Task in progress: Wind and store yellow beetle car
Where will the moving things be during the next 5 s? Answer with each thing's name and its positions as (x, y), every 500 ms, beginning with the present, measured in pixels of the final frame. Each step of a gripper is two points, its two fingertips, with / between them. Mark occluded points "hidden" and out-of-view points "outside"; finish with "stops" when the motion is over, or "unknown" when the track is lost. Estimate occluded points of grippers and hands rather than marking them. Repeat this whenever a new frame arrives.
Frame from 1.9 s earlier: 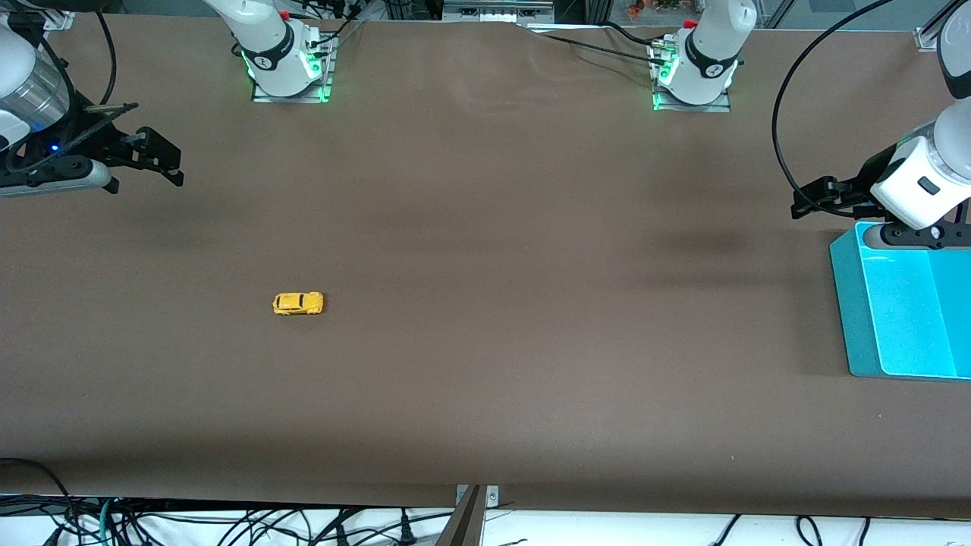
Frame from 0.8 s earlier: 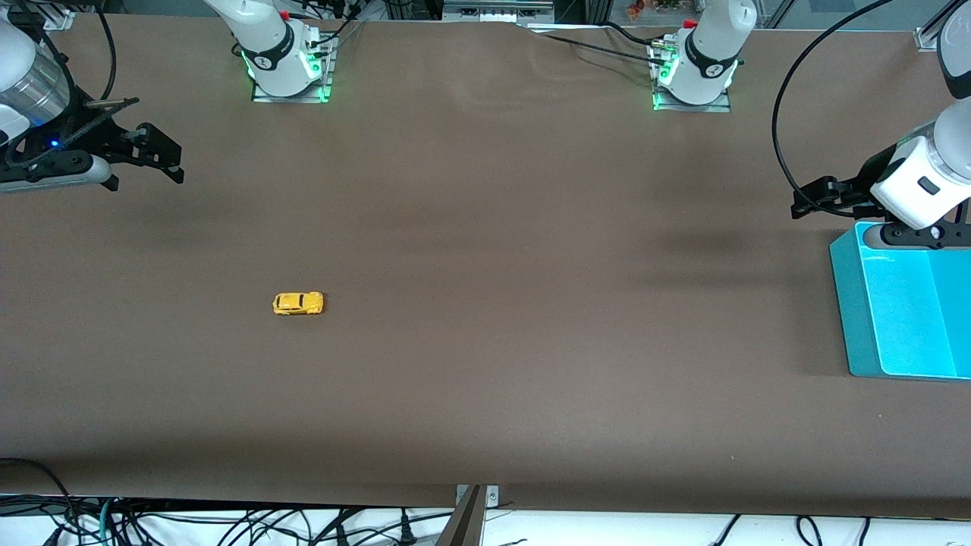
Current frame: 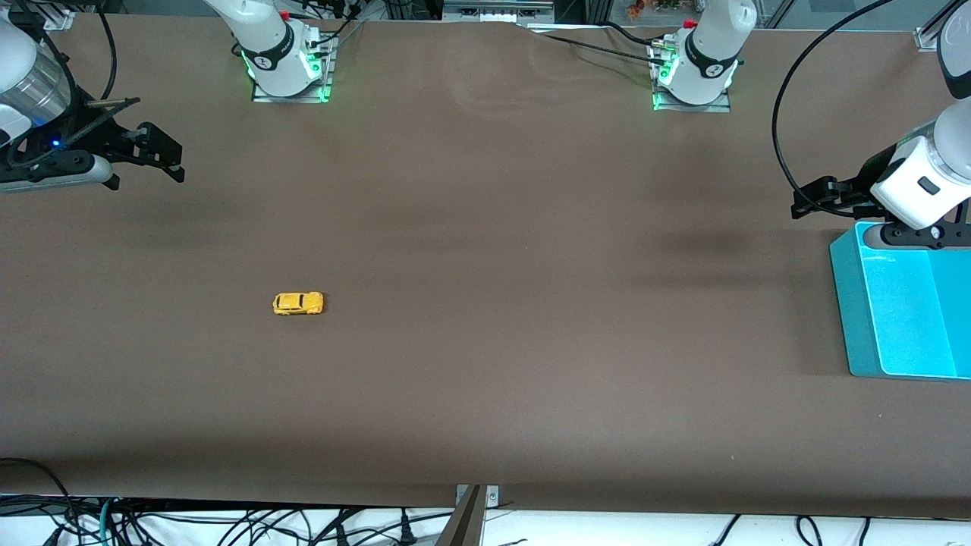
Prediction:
robot's right gripper: (119, 185)/(179, 177) (119, 185)/(179, 177) (119, 185)/(179, 177) (121, 184)/(181, 176) (159, 200)/(214, 188) (208, 254)/(246, 221) (250, 294)/(268, 254) (279, 307)/(289, 268) (283, 315)/(292, 277) (292, 315)/(298, 284) (298, 309)/(301, 292)

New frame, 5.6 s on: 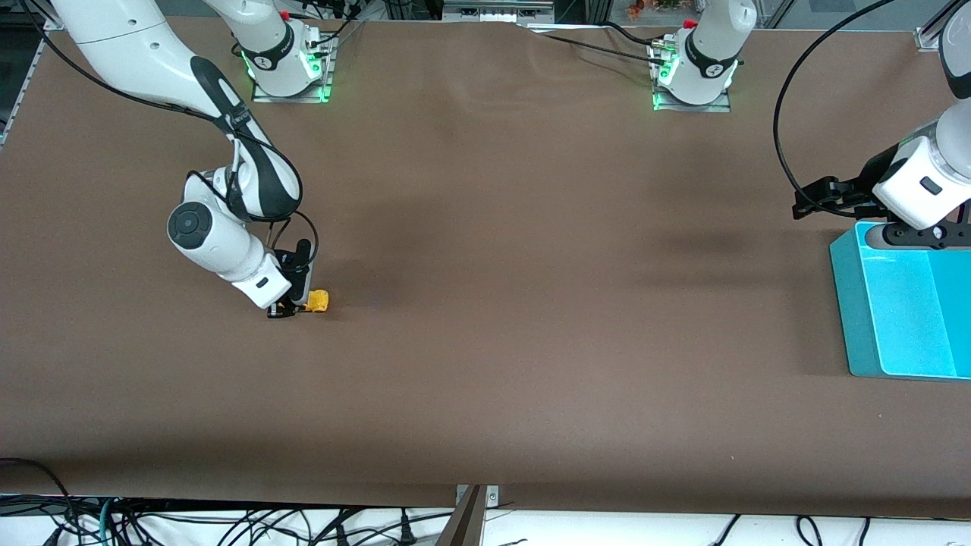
yellow beetle toy car: (303, 302) (296, 302) (268, 303) (234, 305) (211, 305) (217, 305) (272, 303) (433, 305) (567, 304) (696, 304) (812, 303)
robot's left gripper: (797, 212)/(854, 213) (797, 212)/(854, 213) (797, 212)/(854, 213) (797, 212)/(854, 213) (797, 212)/(854, 213) (797, 212)/(854, 213) (797, 212)/(854, 213) (797, 212)/(853, 213) (788, 214)/(843, 226) (777, 219)/(813, 257) (790, 248)/(806, 292)
robot's right gripper: (301, 309)/(304, 292) (294, 309)/(296, 293) (264, 311)/(266, 295) (228, 313)/(231, 296) (205, 312)/(209, 296) (207, 315)/(212, 290) (206, 323)/(212, 286) (201, 328)/(207, 290) (200, 329)/(207, 291) (194, 334)/(202, 296) (162, 321)/(179, 278)

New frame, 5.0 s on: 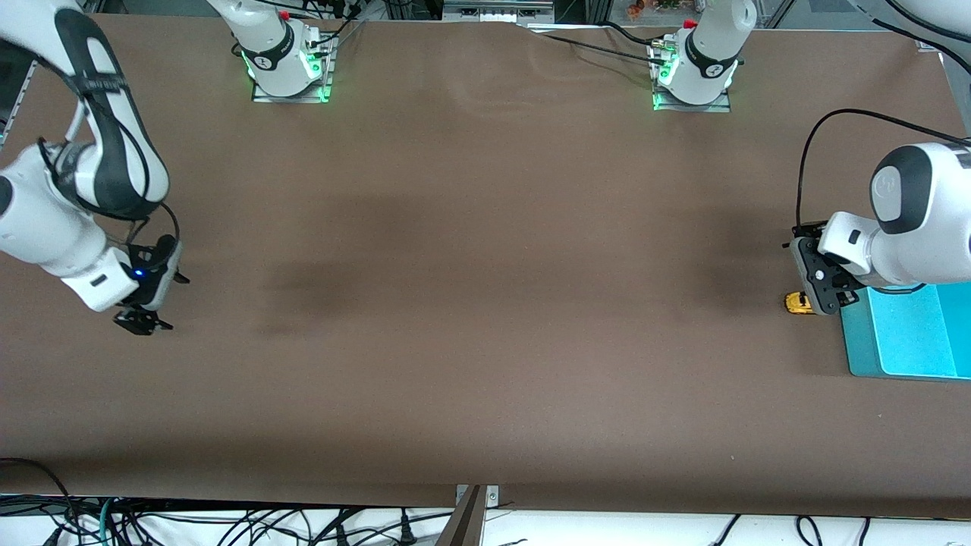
yellow beetle toy car: (812, 303) (812, 303) (812, 303) (812, 303) (812, 303) (812, 303) (812, 303) (811, 299) (809, 295) (826, 291) (871, 295)
robot's left gripper: (789, 247)/(805, 291) (800, 258)/(811, 298) (806, 262)/(819, 299) (803, 268)/(816, 304) (804, 271)/(818, 307) (810, 273)/(825, 310) (808, 272)/(822, 309) (804, 277)/(816, 308) (807, 286)/(815, 304) (822, 279)/(829, 300) (872, 285)/(880, 308)
robot's right gripper: (168, 326)/(183, 284) (116, 258)/(162, 220) (123, 209)/(181, 193) (110, 187)/(169, 178) (109, 191)/(168, 181) (104, 191)/(162, 183) stops

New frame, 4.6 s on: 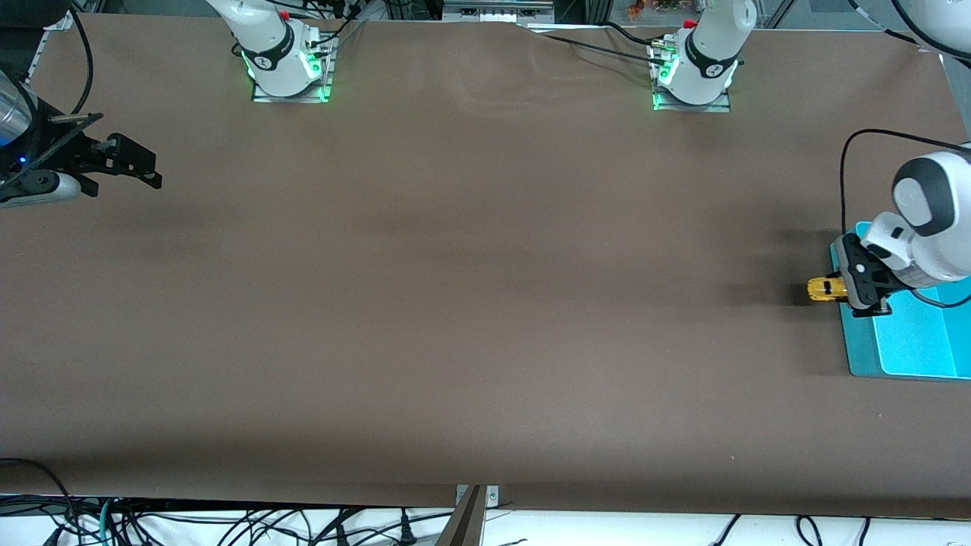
yellow beetle toy car: (833, 290) (882, 294) (903, 290) (895, 294) (890, 294) hidden (877, 297) stops
robot's left gripper: (832, 279)/(838, 301) (894, 283)/(903, 306) (913, 279)/(919, 301) (891, 289)/(896, 309) (875, 290)/(880, 310) (865, 288)/(870, 307) (871, 277)/(883, 315) (884, 266)/(904, 309) (827, 243)/(863, 282) (802, 230)/(851, 248) (802, 228)/(856, 233)

